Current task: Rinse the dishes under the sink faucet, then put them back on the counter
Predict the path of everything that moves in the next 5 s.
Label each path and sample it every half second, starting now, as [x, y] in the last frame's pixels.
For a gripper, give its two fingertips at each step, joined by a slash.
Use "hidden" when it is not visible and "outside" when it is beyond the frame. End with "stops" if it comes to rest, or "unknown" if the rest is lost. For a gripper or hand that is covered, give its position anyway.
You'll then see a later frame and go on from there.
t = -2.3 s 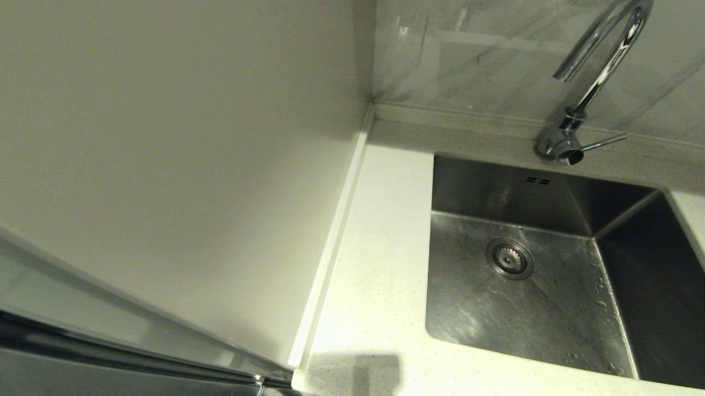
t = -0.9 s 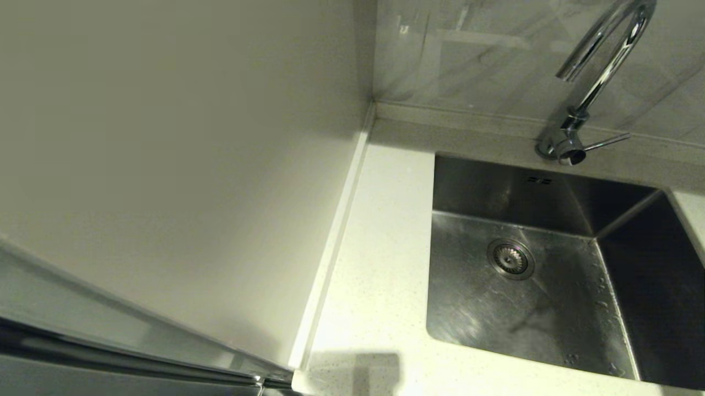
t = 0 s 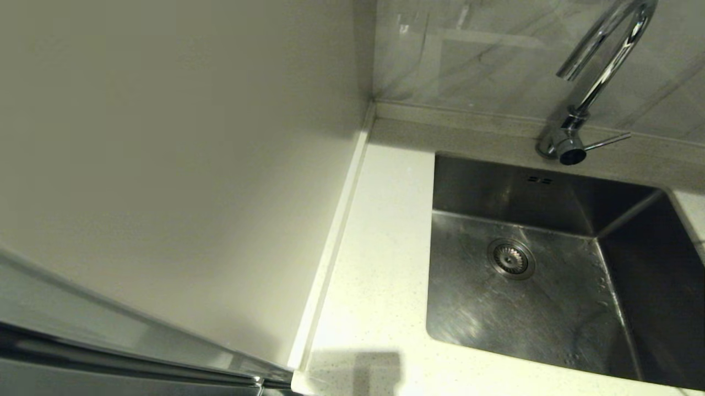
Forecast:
light blue bowl: hidden hidden hidden hidden hidden hidden hidden hidden hidden [620, 249] [600, 251]
robot's right gripper: outside outside outside outside outside outside outside outside [641, 288]/[642, 288] [597, 281]/[598, 281] [576, 276]/[577, 276]

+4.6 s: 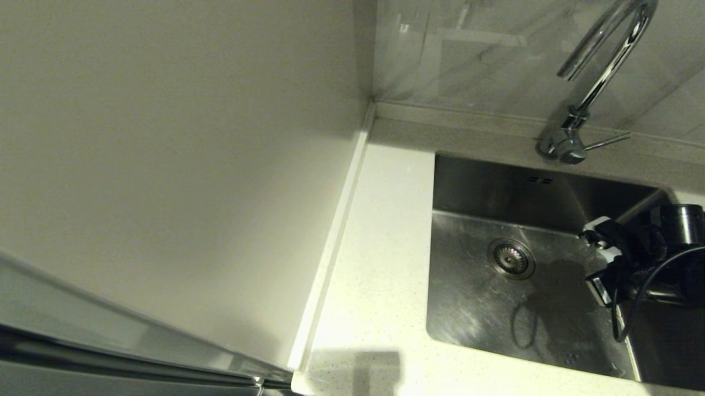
light blue bowl: [620, 249] [595, 252] [577, 264] stops
robot's right gripper: [592, 281]/[593, 280] [571, 275]/[572, 275] [553, 270]/[554, 270] [546, 272]/[551, 272] [547, 266]/[578, 262] [596, 234]/[649, 230] outside outside outside outside outside

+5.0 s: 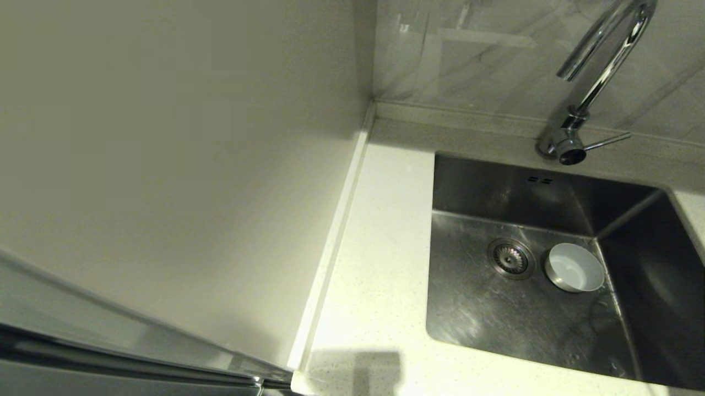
pink bowl: hidden hidden [679, 285] [634, 279] [573, 278] [547, 291] [537, 299] stops
robot's right gripper: outside outside [689, 298]/[691, 298] [597, 274]/[599, 273] [537, 279]/[538, 279] [517, 294]/[518, 294] [507, 303]/[520, 301] [507, 296]/[541, 291] [610, 263]/[679, 271] outside outside

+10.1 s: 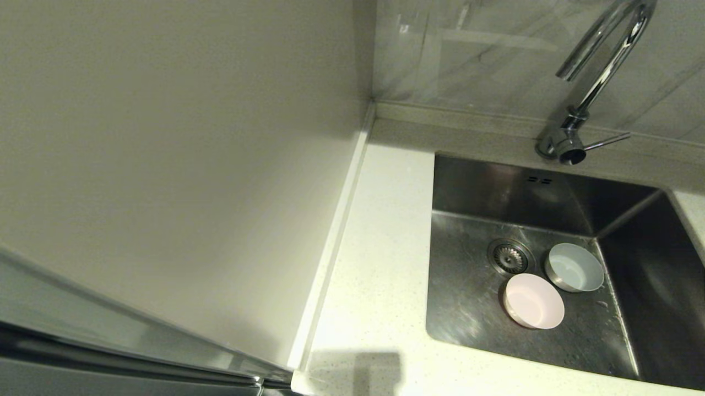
white bowl: hidden hidden hidden hidden [681, 273] [626, 248] [586, 264] [577, 274] stops
robot's right gripper: outside outside outside outside [657, 306]/[658, 306] [598, 274]/[599, 273] [560, 286]/[561, 285] [557, 299]/[557, 298] [561, 307]/[562, 306] [559, 312]/[561, 310] [553, 309]/[575, 289]

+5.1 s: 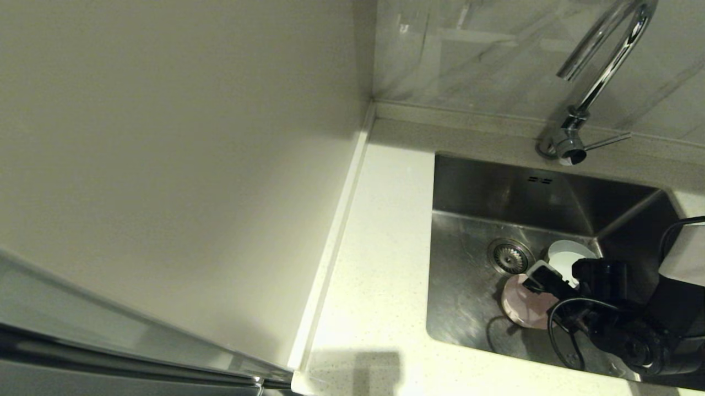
robot's right gripper: [554, 307]/[578, 286] [580, 282]/[621, 261] [599, 278]/[659, 270] [625, 273]/[674, 274] [662, 270]/[664, 270] [654, 260]/[656, 260] [644, 183]/[646, 184] [637, 126]/[639, 126] [628, 113]/[630, 114] [620, 126]/[622, 126] [634, 151]/[636, 151]

